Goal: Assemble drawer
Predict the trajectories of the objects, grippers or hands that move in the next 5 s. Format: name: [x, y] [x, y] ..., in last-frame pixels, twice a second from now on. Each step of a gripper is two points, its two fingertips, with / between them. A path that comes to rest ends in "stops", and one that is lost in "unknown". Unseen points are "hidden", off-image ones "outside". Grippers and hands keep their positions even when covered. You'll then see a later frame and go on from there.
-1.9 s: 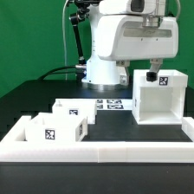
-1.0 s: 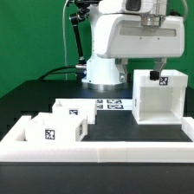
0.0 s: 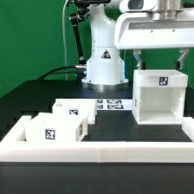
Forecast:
white drawer housing: [159, 97] [159, 97] [159, 97] [159, 97] [159, 97] [159, 96] [149, 100] [143, 107] [145, 111] [150, 115] [151, 115]
gripper: [144, 71]/[173, 70] [159, 66]/[187, 66] [164, 68]/[191, 67] [168, 78]/outside [173, 79]/[187, 79] [180, 79]/[181, 79] [173, 80]/[174, 80] [165, 87]/[166, 87] [166, 89]/[168, 89] [177, 93]/[178, 93] [178, 94]/[180, 93]

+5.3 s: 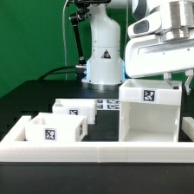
white drawer housing: [150, 115] [149, 114] [153, 113] [157, 113] [158, 113] [164, 113] [169, 113] [175, 115] stops
gripper: [180, 95]/[182, 95] [176, 93]/[179, 92] [181, 93]/[183, 92] [180, 93]/[184, 92] [180, 93]/[184, 92] [179, 92]/[182, 91] [181, 90]/[183, 89] [185, 95]/[186, 94] [182, 97]/[189, 92] [170, 81]/[189, 70] [160, 78]/[187, 67]

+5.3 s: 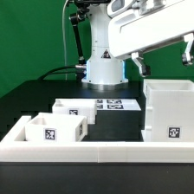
white drawer with knob: [56, 129] [56, 129] [56, 129] [56, 129] [56, 129] [56, 129] [56, 129] [56, 129] [53, 129] [53, 128] [59, 123]
gripper: [149, 73]/[184, 64] [115, 77]/[151, 72] [90, 82]/[124, 78] [71, 92]/[104, 89] [61, 106]/[92, 106] [57, 119]/[88, 120] [63, 134]/[93, 136] [70, 131]/[87, 132] [77, 130]/[79, 130] [77, 126]/[79, 126] [77, 121]/[79, 121]

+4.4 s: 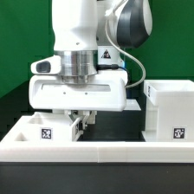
white drawer with knob: [53, 129] [55, 124] [73, 121] [81, 122] [91, 124] [111, 127] [120, 130] [125, 131] [127, 131] [126, 128] [131, 128]
gripper: [77, 129]/[79, 129] [77, 121]/[79, 120] [88, 116]/[89, 115] [83, 116]/[84, 115] [89, 116]/[89, 115] [105, 119]/[105, 119] [108, 123]/[108, 122] [114, 124]/[114, 123] [115, 124]/[115, 124] [115, 121]/[115, 120] [120, 121]/[120, 121]

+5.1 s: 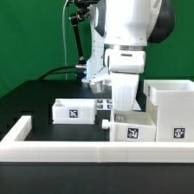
white drawer with knob: [132, 129] [135, 129] [135, 130] [137, 131] [138, 132] [139, 132] [139, 132] [139, 132] [139, 132] [139, 132] [145, 132]
gripper: [120, 122]/[120, 121] [121, 122]/[121, 121] [121, 122]/[121, 122] [124, 122]/[124, 122] [128, 124]/[128, 124] [127, 123]/[127, 117] [117, 111]/[117, 102] [100, 119]/[100, 109] [103, 130]/[103, 119] [102, 133]/[103, 121] [118, 134]/[117, 122]

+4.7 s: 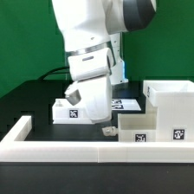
white drawer with knob: [139, 132] [149, 132] [158, 132] [163, 131] [168, 131] [169, 131] stops
gripper: [110, 133]/[110, 121] [117, 134]/[116, 122] [140, 134]/[133, 123] [143, 135]/[136, 123] [103, 128]/[104, 117] [82, 105]/[87, 97] [79, 106]/[90, 97] [69, 100]/[90, 94] [68, 100]/[93, 95] [72, 101]/[98, 98] [83, 109]/[108, 107]

